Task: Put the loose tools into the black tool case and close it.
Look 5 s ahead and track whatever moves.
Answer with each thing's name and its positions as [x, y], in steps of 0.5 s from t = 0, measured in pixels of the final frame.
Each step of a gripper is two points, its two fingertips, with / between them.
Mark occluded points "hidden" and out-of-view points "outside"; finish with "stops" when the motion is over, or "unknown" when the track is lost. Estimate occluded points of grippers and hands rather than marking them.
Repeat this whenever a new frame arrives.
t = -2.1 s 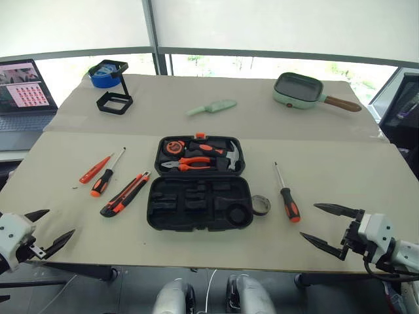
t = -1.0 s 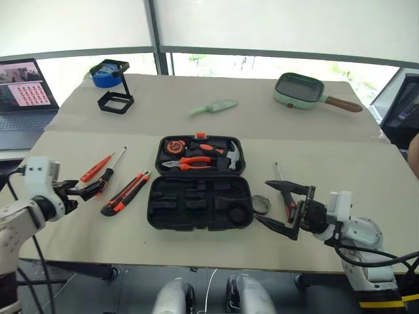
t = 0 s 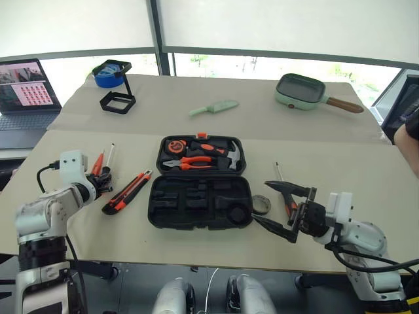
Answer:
black and orange screwdriver: [107, 171] [133, 155] [192, 181] [197, 182] [197, 183] [200, 183] [202, 184] [198, 184] stops
black and orange screwdriver: [288, 196] [290, 196] [290, 196] [293, 196] [293, 196] [295, 197] [295, 197] [292, 196] [291, 196] [292, 195] [245, 191]
left gripper: [106, 175]/[111, 176] [129, 158]/[134, 162] [185, 179]/[185, 184] [190, 179]/[190, 184] [196, 179]/[197, 183] [199, 180]/[200, 184] [191, 182]/[193, 191] [148, 185]/[158, 213] [156, 181]/[163, 213] [177, 183]/[181, 219] [159, 189]/[168, 220]
right gripper: [264, 183]/[251, 214] [275, 175]/[260, 209] [283, 173]/[275, 209] [276, 180]/[268, 217] [267, 197]/[261, 235] [268, 195]/[261, 230] [289, 200]/[276, 229] [346, 221]/[320, 237] [317, 194]/[296, 204] [299, 203]/[291, 207] [256, 191]/[254, 199]

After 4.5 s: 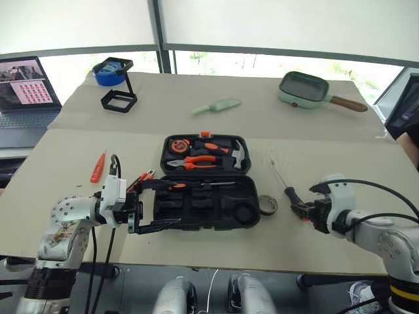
black and orange screwdriver: [292, 195] [245, 191] [209, 188] [213, 189] [212, 190] [213, 191] stops
orange voltage tester pen: [98, 168] [96, 168] [93, 169] [91, 169] [89, 170] [89, 170] [89, 170] [92, 169] [94, 168] [93, 168] [102, 158]
left gripper: [177, 183]/[181, 219] [159, 189]/[168, 220] [144, 193]/[157, 221] [144, 192]/[159, 221] [144, 192]/[159, 219] [134, 190]/[150, 216] [116, 189]/[136, 211] [63, 198]/[90, 211] [44, 201]/[70, 197] [93, 168]/[103, 167] [103, 155]/[110, 158]
right gripper: [299, 203]/[291, 207] [256, 191]/[254, 199] [223, 181]/[224, 192] [223, 182]/[223, 192] [215, 178]/[214, 192] [211, 172]/[208, 184] [213, 163]/[210, 175] [247, 159]/[240, 180] [283, 169]/[269, 199] [270, 150]/[255, 182] [272, 154]/[257, 186]

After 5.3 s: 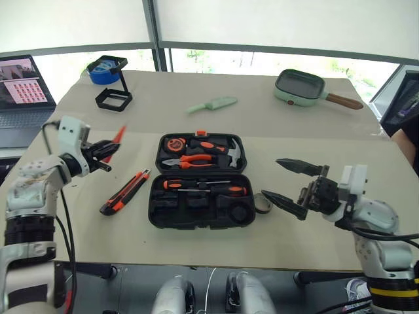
orange voltage tester pen: [115, 144] [138, 162] [161, 181] [179, 196] [180, 197] stops
left gripper: [115, 141]/[120, 145] [137, 160]/[141, 165] [159, 178]/[161, 184] [177, 192]/[177, 200] [180, 191]/[180, 197] [185, 191]/[183, 195] [156, 184]/[158, 190] [127, 178]/[133, 185] [103, 187]/[117, 200] [109, 184]/[125, 198] [120, 186]/[132, 195]
right gripper: [276, 160]/[261, 191] [274, 163]/[260, 194] [272, 165]/[259, 197] [271, 167]/[259, 200] [271, 170]/[259, 201] [272, 171]/[260, 201] [273, 172]/[261, 202] [275, 173]/[262, 202] [269, 176]/[258, 208] [256, 183]/[248, 219] [257, 182]/[248, 218]

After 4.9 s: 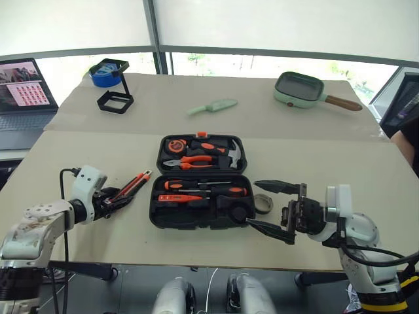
orange and black utility knife: [126, 193] [122, 177] [193, 213] [192, 213] [195, 214] stops
left gripper: [120, 190]/[133, 198] [120, 171]/[129, 183] [189, 207]/[189, 220] [190, 207]/[189, 221] [195, 202]/[196, 226] [196, 205]/[196, 217] [200, 209]/[200, 214] [202, 209]/[202, 213] [202, 208]/[202, 212] [200, 208]/[200, 215] [182, 200]/[183, 223]
right gripper: [254, 183]/[245, 219] [268, 179]/[259, 216] [284, 192]/[276, 227] [283, 188]/[272, 220] [281, 183]/[270, 216] [280, 183]/[269, 214] [280, 184]/[270, 215] [281, 187]/[271, 218] [281, 189]/[270, 220] [282, 195]/[272, 225] [279, 201]/[273, 232]

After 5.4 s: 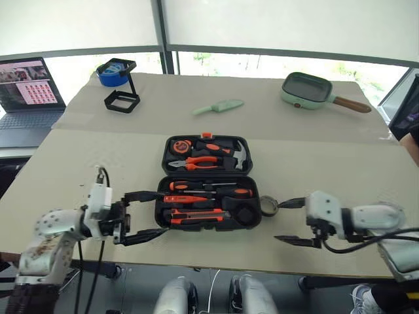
black and orange screwdriver: [200, 185] [196, 186] [195, 186] [198, 185] [198, 185] [196, 185] [193, 185] [193, 188] [196, 193] stops
black and orange screwdriver: [223, 193] [219, 192] [218, 192] [221, 192] [221, 192] [219, 191] [216, 191] [217, 196] [220, 203] stops
orange voltage tester pen: [187, 200] [184, 200] [183, 200] [185, 199] [185, 199] [183, 199] [180, 199] [180, 203] [182, 208] stops
orange and black utility knife: [196, 216] [194, 216] [193, 216] [195, 217] [195, 217] [193, 216] [190, 216] [190, 221] [191, 227] stops
black tape roll: [268, 206] [268, 205] [278, 203] [251, 211] [243, 213] [242, 212] [240, 211] [240, 219] [243, 228] [243, 227] [246, 227]
black tool case: [208, 184] [204, 184] [203, 184] [206, 184] [206, 184] [203, 184] [200, 183] [202, 187] [205, 193] stops
left gripper: [168, 194]/[169, 229] [178, 199]/[182, 234] [183, 204]/[184, 242] [179, 206]/[180, 244] [177, 209]/[179, 247] [162, 196]/[164, 219] [144, 178]/[145, 184] [152, 177]/[153, 180] [159, 180]/[162, 184] [145, 179]/[155, 185] [174, 167]/[174, 170]
right gripper: [277, 205]/[274, 237] [266, 205]/[264, 227] [276, 205]/[273, 213] [250, 213]/[246, 221] [240, 211]/[240, 224] [247, 195]/[246, 206] [256, 176]/[252, 183] [252, 181]/[252, 184] [258, 189]/[256, 195] [274, 172]/[266, 182] [244, 170]/[244, 173]

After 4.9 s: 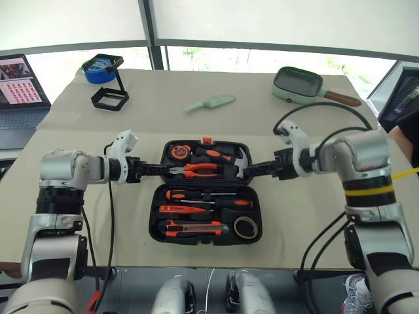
black and orange screwdriver: [221, 203] [221, 203] [222, 197] [223, 193] hidden hidden hidden hidden hidden hidden hidden
orange voltage tester pen: [183, 209] [183, 209] [186, 205] [187, 201] hidden hidden hidden hidden hidden hidden hidden
orange and black utility knife: [194, 229] [193, 228] [196, 223] [198, 219] hidden hidden hidden hidden hidden hidden hidden
black tape roll: [246, 228] [245, 226] [247, 220] [249, 215] hidden hidden hidden hidden hidden hidden hidden
black tool case: [206, 193] [206, 192] [207, 182] [209, 185] [209, 210] [213, 210] [205, 194] [200, 188] stops
left gripper: [174, 167]/[174, 171] [174, 165]/[174, 168] [168, 160]/[168, 164] [153, 167]/[158, 176] [130, 192]/[146, 215] [158, 162]/[160, 166] [165, 173]/[165, 177] [176, 174]/[176, 178] [196, 174]/[197, 178] [208, 176]/[209, 178] [208, 177]/[209, 180]
right gripper: [244, 170]/[244, 173] [244, 171]/[244, 174] [249, 161]/[248, 165] [259, 164]/[255, 172] [272, 188]/[263, 205] [268, 241]/[267, 243] [234, 212]/[234, 215] [232, 203]/[232, 206] [231, 204]/[231, 207] [227, 207]/[226, 209] [221, 207]/[221, 209]

